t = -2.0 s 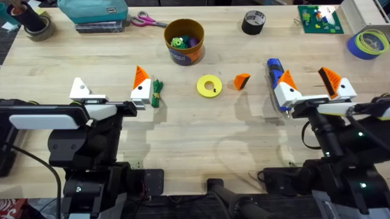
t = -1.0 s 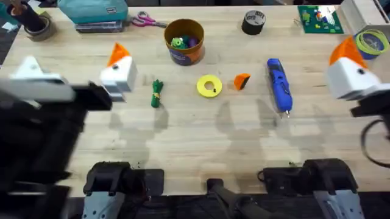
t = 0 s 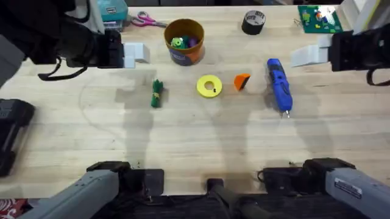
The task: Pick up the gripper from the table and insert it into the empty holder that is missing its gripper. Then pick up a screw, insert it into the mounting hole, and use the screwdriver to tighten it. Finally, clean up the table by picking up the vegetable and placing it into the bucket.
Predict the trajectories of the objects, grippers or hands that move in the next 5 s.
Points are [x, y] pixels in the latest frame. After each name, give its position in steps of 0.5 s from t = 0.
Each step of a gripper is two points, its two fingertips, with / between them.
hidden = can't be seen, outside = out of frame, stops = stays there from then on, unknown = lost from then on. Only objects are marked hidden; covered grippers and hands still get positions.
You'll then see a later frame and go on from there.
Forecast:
robot's left gripper: [105, 60]/[140, 58] [127, 72]/[158, 71] [143, 89]/[169, 88] [161, 94]/[167, 94] [164, 93]/[164, 93] [150, 75]/[150, 75] [133, 54]/[133, 54] [132, 52]/[132, 52] [113, 53]/[151, 52] [110, 43]/[150, 41] [104, 19]/[147, 35]

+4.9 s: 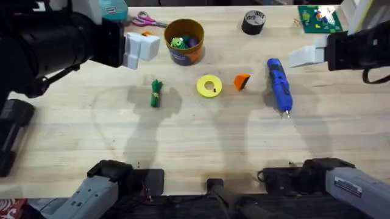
robot's left gripper: [104, 21]/[147, 34] [102, 15]/[145, 33] [101, 21]/[144, 37] [132, 49]/[168, 69] [145, 64]/[177, 84] [184, 96]/[201, 127] [188, 101]/[202, 134] stops
robot's right gripper: [292, 64]/[327, 62] [292, 64]/[327, 62] [292, 64]/[327, 62] [292, 64]/[327, 62] [292, 64]/[327, 62] [292, 64]/[327, 62] [292, 64]/[327, 62] [292, 64]/[327, 62] [292, 64]/[327, 62] [292, 63]/[327, 61] [286, 60]/[322, 55]

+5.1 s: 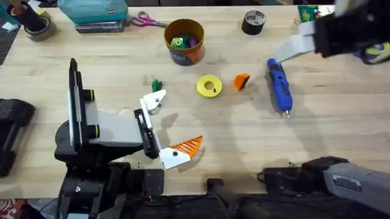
orange gripper finger with black pad: [242, 81] [242, 81] [242, 81] [242, 81] [242, 72] [243, 56] [244, 40] [218, 39] [202, 48] [201, 73] [196, 94]
robot's right gripper: [278, 59]/[313, 52] [246, 66]/[277, 54] [235, 78]/[262, 70] [232, 84]/[256, 78] [243, 80]/[243, 80] [249, 63]/[249, 63] [249, 38]/[249, 38] [214, 37]/[214, 37] [211, 46]/[211, 46] [212, 75]/[212, 75] [202, 98]/[202, 98]

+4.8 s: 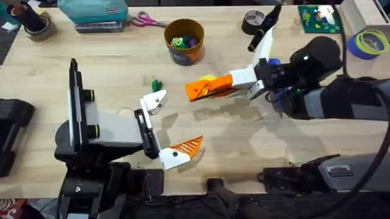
orange gripper finger with black pad: [201, 89] [188, 101] [184, 104] [183, 106] [182, 107] [181, 107] [180, 107] [178, 108] [175, 107] [173, 107] [170, 106]
robot's right gripper: [210, 89]/[210, 89] [196, 100]/[196, 100] [196, 103]/[196, 103] [193, 105]/[193, 105] [190, 107]/[190, 107] [189, 107]/[189, 107] [188, 106]/[188, 106] [186, 108]/[186, 108] [185, 107]/[185, 107] [184, 108]/[184, 108] [179, 105]/[179, 105]

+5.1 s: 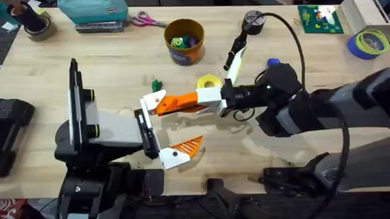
robot's right gripper: [179, 104]/[179, 104] [176, 102]/[176, 102] [172, 101]/[172, 101] [172, 101]/[172, 101] [172, 100]/[172, 100] [172, 101]/[172, 101] [171, 99]/[171, 99] [171, 100]/[171, 100] [170, 99]/[170, 99] [171, 99]/[171, 99] [170, 95]/[171, 100]

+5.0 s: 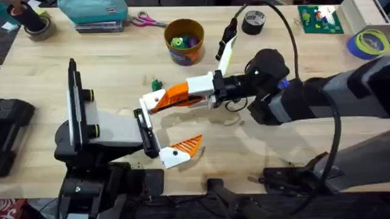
robot's right gripper: [170, 95]/[171, 100] [168, 91]/[172, 102] [174, 88]/[177, 98] [176, 94]/[176, 94] [179, 98]/[179, 98] [176, 95]/[176, 95] [176, 94]/[176, 94] [176, 93]/[176, 93] [176, 93]/[176, 93] [174, 86]/[177, 97] [183, 76]/[184, 88]

